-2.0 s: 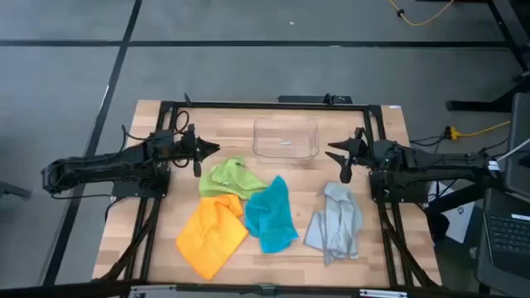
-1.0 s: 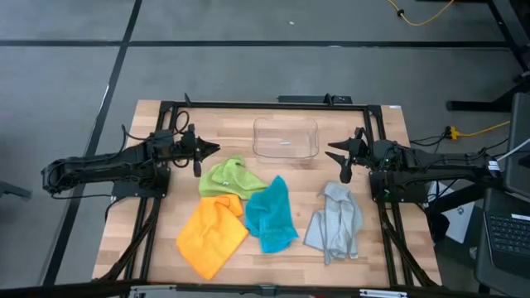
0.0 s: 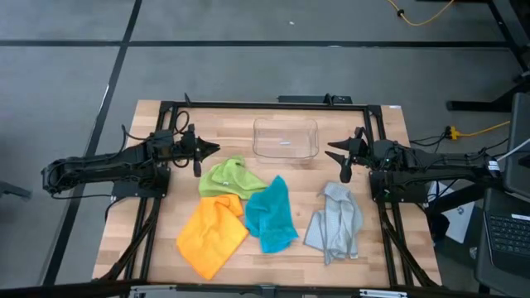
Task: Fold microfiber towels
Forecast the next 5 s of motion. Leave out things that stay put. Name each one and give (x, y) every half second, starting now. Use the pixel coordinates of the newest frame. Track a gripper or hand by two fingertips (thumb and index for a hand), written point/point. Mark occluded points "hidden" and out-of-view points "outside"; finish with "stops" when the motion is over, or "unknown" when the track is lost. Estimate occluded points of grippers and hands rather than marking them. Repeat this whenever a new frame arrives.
robot's right gripper: (325, 152)/(327, 144) (324, 151)/(327, 144) (324, 161)/(326, 153) (328, 185)/(328, 179) (316, 199)/(313, 192) (310, 212)/(306, 203) (311, 239)/(306, 230) (301, 240)/(297, 232) (294, 236)/(291, 228) (292, 233)/(290, 228) (285, 217)/(285, 217)

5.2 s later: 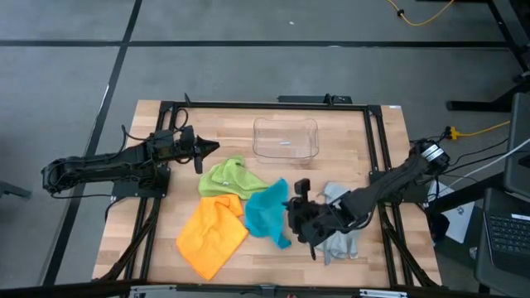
teal microfiber towel: (267, 213) (270, 191) (267, 163) (270, 152) (264, 154) (271, 161) (282, 163) (269, 154) stops
robot's left gripper: (220, 145)/(220, 146) (215, 156)/(214, 159) (233, 174)/(232, 177) (282, 181)/(282, 183) (275, 159)/(276, 161) (262, 165)/(264, 167) (276, 159)/(277, 161) (274, 146)/(275, 148) (274, 144)/(277, 147) (275, 132)/(284, 142) (260, 127)/(270, 134)
robot's right gripper: (282, 203)/(282, 203) (277, 167)/(277, 167) (274, 133)/(274, 133) (271, 132)/(271, 132) (278, 136)/(278, 136) (281, 141)/(281, 141) (275, 137)/(276, 137) (276, 129)/(276, 129) (277, 125)/(277, 125) (271, 128)/(271, 128) (277, 128)/(277, 128)

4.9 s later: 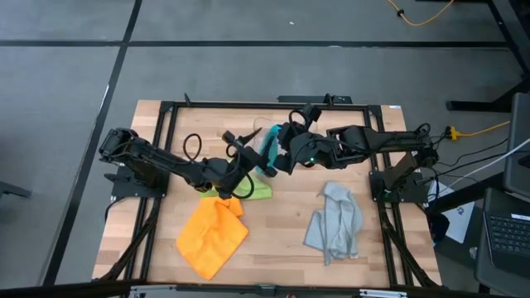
teal microfiber towel: (269, 151) (273, 156) (272, 156) (269, 155) (266, 152) (262, 146) (258, 141) (296, 187) (289, 192) (277, 146) (271, 150)
robot's left gripper: (262, 128)/(272, 136) (269, 133)/(278, 143) (271, 130)/(280, 140) (265, 127)/(275, 136) (266, 126)/(276, 135) (256, 123)/(266, 131) (246, 129)/(254, 135) (254, 146)/(262, 154) (260, 169)/(267, 179) (273, 191)/(276, 202) (258, 166)/(264, 172)
robot's right gripper: (277, 127)/(277, 127) (277, 132)/(277, 131) (276, 132)/(276, 132) (274, 132)/(274, 132) (274, 132)/(274, 132) (275, 127)/(275, 127) (282, 131)/(282, 131) (300, 168)/(300, 168) (290, 150)/(290, 150) (281, 123)/(281, 123) (282, 129)/(282, 129)

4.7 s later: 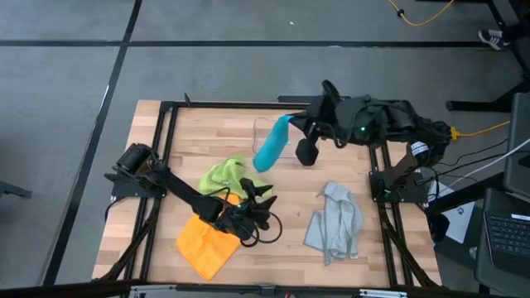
teal microfiber towel: (272, 145) (271, 154) (273, 159) (275, 166) (274, 179) (279, 186) (304, 190) (301, 189) (291, 187) (286, 183) (285, 178)
robot's left gripper: (273, 186)/(277, 195) (258, 166)/(264, 173) (264, 161)/(270, 168) (272, 163)/(277, 170) (266, 184)/(272, 192) (267, 182)/(273, 189) (269, 185)/(271, 187) (285, 194)/(288, 199) (287, 166)/(290, 171) (281, 157)/(285, 162) (275, 145)/(279, 149)
robot's right gripper: (285, 119)/(285, 119) (282, 129)/(282, 129) (276, 139)/(276, 139) (278, 135)/(278, 135) (298, 134)/(298, 134) (300, 156)/(300, 156) (307, 177)/(307, 177) (287, 169)/(287, 169) (286, 171)/(286, 171) (284, 169)/(284, 168) (283, 165)/(283, 165)

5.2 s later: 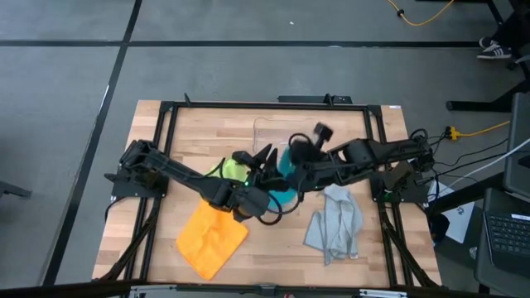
teal microfiber towel: (284, 176) (287, 162) (287, 166) (286, 174) (287, 178) (283, 183) stops
robot's left gripper: (271, 144)/(276, 148) (278, 147)/(281, 151) (286, 147)/(290, 151) (278, 161)/(281, 166) (275, 188)/(277, 193) (282, 189)/(284, 195) (284, 184)/(286, 190) (284, 179)/(288, 189) (285, 171)/(290, 181) (278, 168)/(283, 177) (276, 166)/(281, 175)
robot's right gripper: (292, 147)/(292, 147) (294, 133)/(294, 133) (295, 134)/(295, 134) (301, 163)/(301, 163) (299, 180)/(299, 180) (290, 175)/(290, 175) (290, 173)/(290, 173) (289, 176)/(289, 176) (286, 177)/(286, 177) (287, 181)/(287, 181) (288, 174)/(288, 174)

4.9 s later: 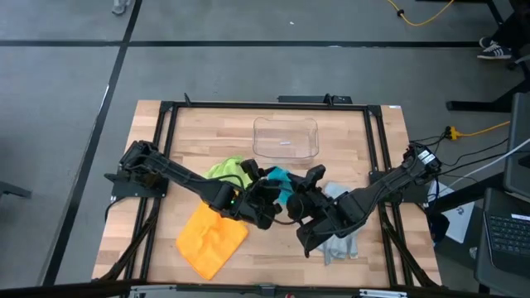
teal microfiber towel: (281, 184) (284, 183) (287, 183) (291, 181) (297, 179) (295, 186) (295, 188) (294, 193) (292, 196) (290, 197) (284, 196)
passerby's hand: outside outside outside (63, 93)/(73, 94) (45, 166)/(63, 157) outside outside outside outside outside outside
robot's left gripper: (276, 167)/(281, 176) (276, 165)/(281, 174) (276, 165)/(281, 174) (276, 166)/(280, 175) (272, 169)/(276, 178) (267, 168)/(271, 177) (266, 173)/(269, 182) (264, 177)/(267, 186) (258, 184)/(260, 193) (252, 190)/(252, 190) (251, 186)/(251, 187)
robot's right gripper: (288, 175)/(288, 175) (288, 166)/(288, 166) (296, 164)/(296, 164) (305, 162)/(305, 162) (308, 161)/(308, 161) (306, 170)/(306, 170) (310, 170)/(310, 170) (310, 177)/(310, 177) (310, 179)/(310, 179) (311, 182)/(311, 182) (308, 184)/(308, 184)

